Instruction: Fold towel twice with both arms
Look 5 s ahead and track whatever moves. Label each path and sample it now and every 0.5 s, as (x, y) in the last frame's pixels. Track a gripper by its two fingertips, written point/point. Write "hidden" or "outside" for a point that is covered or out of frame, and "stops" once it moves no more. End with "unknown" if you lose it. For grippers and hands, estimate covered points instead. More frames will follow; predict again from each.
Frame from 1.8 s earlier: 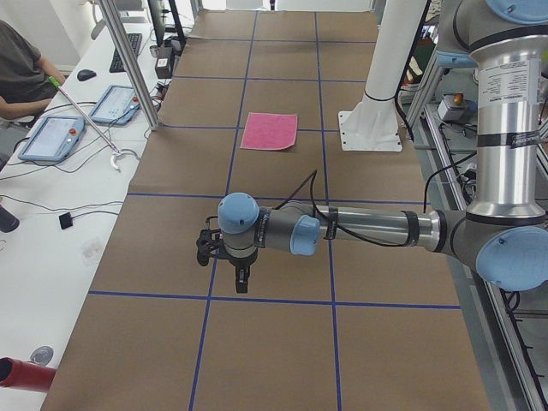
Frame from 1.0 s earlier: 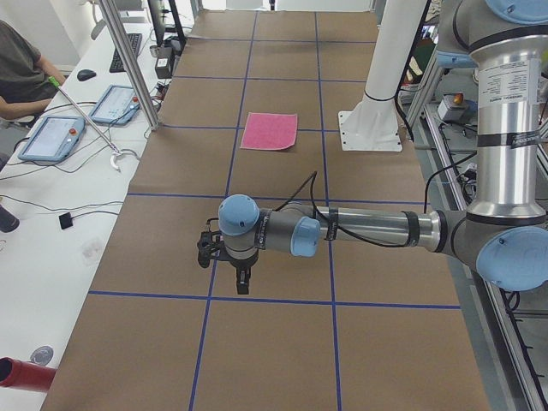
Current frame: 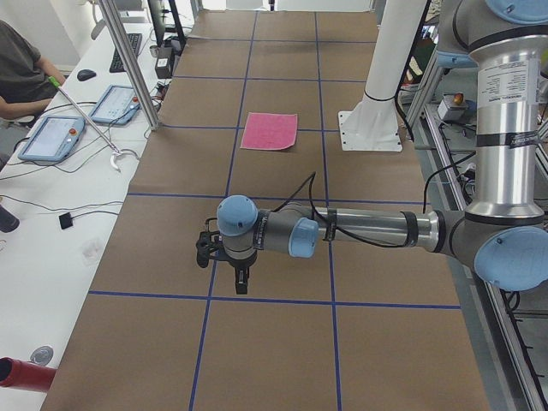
robot's left gripper: (243, 287)/(245, 257) (239, 290)/(242, 260) (231, 279)/(234, 250) (231, 266)/(234, 239) (233, 261)/(234, 234) (233, 247)/(233, 221) (235, 240)/(235, 215) stops
robot's right gripper: (273, 13)/(272, 7) (273, 13)/(272, 7) (271, 22)/(271, 16) (265, 48)/(270, 43) (269, 82)/(278, 78) (277, 104)/(289, 101) (281, 114)/(294, 111) (286, 117)/(298, 114) (288, 118)/(299, 115) stops

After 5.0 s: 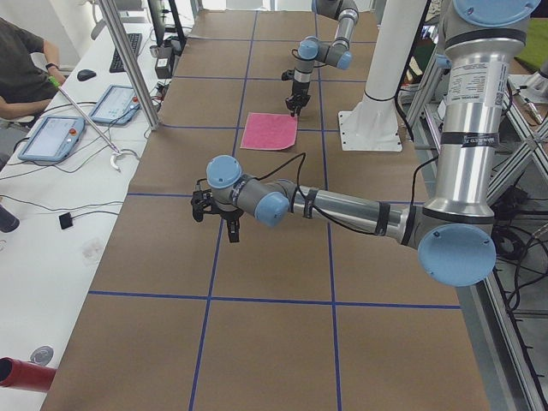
robot's left gripper: (235, 238)/(234, 213) (235, 237)/(234, 212) (234, 236)/(233, 211) (233, 225)/(231, 200) (248, 184)/(244, 163) (287, 156)/(279, 139) (303, 147)/(296, 131) (300, 145)/(295, 133) (299, 145)/(295, 137) stops
robot's right gripper: (292, 118)/(298, 117) (293, 118)/(296, 117) (294, 117)/(296, 117) (295, 116)/(295, 116) (296, 110)/(297, 110) stops

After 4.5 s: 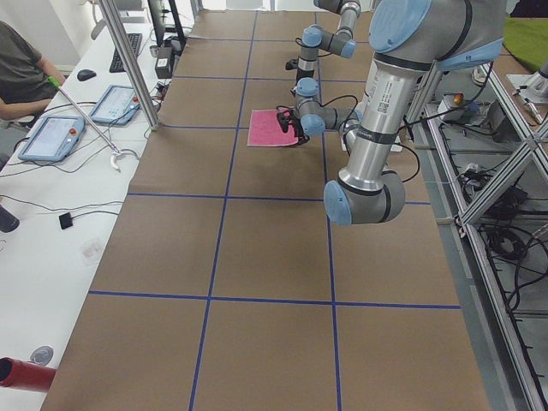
robot's left gripper: (299, 145)/(296, 137) (299, 145)/(296, 139) (298, 143)/(297, 141) (298, 140)/(298, 140) (300, 137)/(300, 137) (303, 133)/(303, 133) (285, 133)/(285, 133) (266, 137)/(266, 137) (258, 141)/(258, 141) (256, 142)/(256, 142) (253, 142)/(253, 142)
robot's right gripper: (299, 108)/(299, 108) (299, 108)/(299, 108) (299, 108)/(300, 108) (300, 108)/(300, 108) (301, 107)/(301, 107) (301, 106)/(301, 106) (282, 106)/(282, 106) (265, 110)/(265, 110) (258, 110)/(258, 110) stops

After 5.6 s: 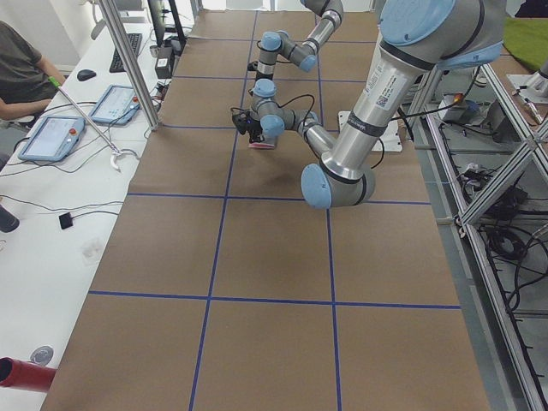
robot's left gripper: (251, 142)/(251, 142) (251, 145)/(246, 138) (251, 147)/(244, 135) (251, 146)/(244, 134) (251, 146)/(244, 134) (251, 146)/(244, 134) (251, 146)/(244, 134) stops
robot's right gripper: (259, 110)/(259, 110) (259, 110)/(259, 110) (259, 110)/(259, 110) (259, 110)/(259, 110) (259, 109)/(259, 109) (259, 109)/(259, 109) (260, 109)/(260, 109) (258, 104)/(268, 103) (262, 105)/(277, 105) (269, 112)/(283, 112) (272, 114)/(284, 114)

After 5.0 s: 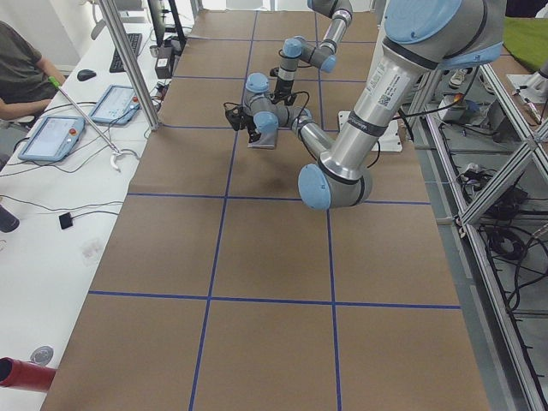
pink and grey towel: (264, 131) (264, 131) (264, 131) (268, 128) (273, 124) (278, 125) (282, 126) stops
robot's left gripper: (250, 142)/(242, 130) (250, 142)/(242, 130) (250, 142)/(242, 129) (250, 139)/(243, 126) (251, 134)/(243, 122) (251, 134)/(243, 121) (253, 134)/(245, 121) (265, 135)/(257, 123) (279, 137)/(274, 129) (282, 138)/(278, 132) (282, 140)/(278, 134)
robot's right gripper: (273, 115)/(283, 114) (275, 115)/(280, 115) (276, 114)/(278, 114) (277, 111)/(277, 111) (288, 102)/(288, 102) (308, 106)/(309, 106) (314, 108)/(318, 108) (291, 98)/(307, 97) (264, 88)/(280, 87) (259, 88)/(275, 86) (260, 88)/(275, 87)

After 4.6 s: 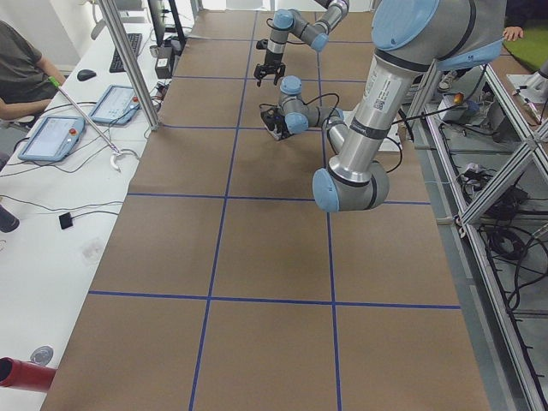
pink and grey towel: (286, 127) (286, 127) (286, 127) (286, 127) (283, 127) (274, 126) (265, 126) (257, 126) stops
robot's left gripper: (282, 139)/(278, 133) (282, 140)/(278, 134) (282, 140)/(278, 135) (281, 140)/(279, 135) (278, 135)/(278, 135) (263, 128)/(263, 128) (241, 123)/(241, 123) (232, 121)/(229, 113) (249, 127)/(242, 114) (274, 134)/(264, 119) (285, 136)/(277, 124)

